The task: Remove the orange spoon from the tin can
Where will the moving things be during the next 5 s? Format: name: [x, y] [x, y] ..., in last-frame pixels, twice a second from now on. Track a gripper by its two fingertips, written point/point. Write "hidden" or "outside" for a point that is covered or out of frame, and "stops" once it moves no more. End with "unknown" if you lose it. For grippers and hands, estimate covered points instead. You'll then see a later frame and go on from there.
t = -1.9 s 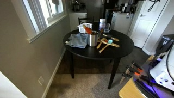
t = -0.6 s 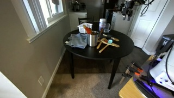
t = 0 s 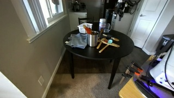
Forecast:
gripper: [120, 21]/[115, 19] [114, 20]/[110, 18] [113, 20]/[110, 18] [113, 20]/[110, 18] [112, 20]/[109, 18] [107, 20]/[104, 18] [102, 19]/[99, 18] [100, 20]/[97, 19] [100, 20]/[97, 19] [99, 21]/[96, 20] [94, 24]/[92, 23]

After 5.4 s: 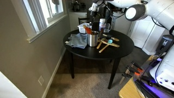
gripper: [91, 26]/[90, 26] [89, 25]/[89, 25] [89, 27]/[89, 27] [90, 28]/[89, 27] [89, 29]/[89, 29] [90, 30]/[90, 29] [90, 29]/[90, 28] [90, 31]/[91, 30] [90, 31]/[91, 31] [91, 30]/[91, 30] [90, 27]/[90, 27]

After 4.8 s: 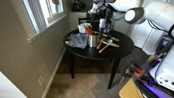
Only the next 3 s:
orange spoon with wooden handle: [93, 35] [94, 30] [96, 23] [100, 24] [104, 29] [105, 35] [105, 39]
gripper: [90, 29]/[90, 29] [91, 24]/[91, 23] [94, 17]/[94, 17] [98, 18]/[98, 18] [101, 24]/[101, 24] [102, 31]/[102, 30] [101, 31]/[101, 30]

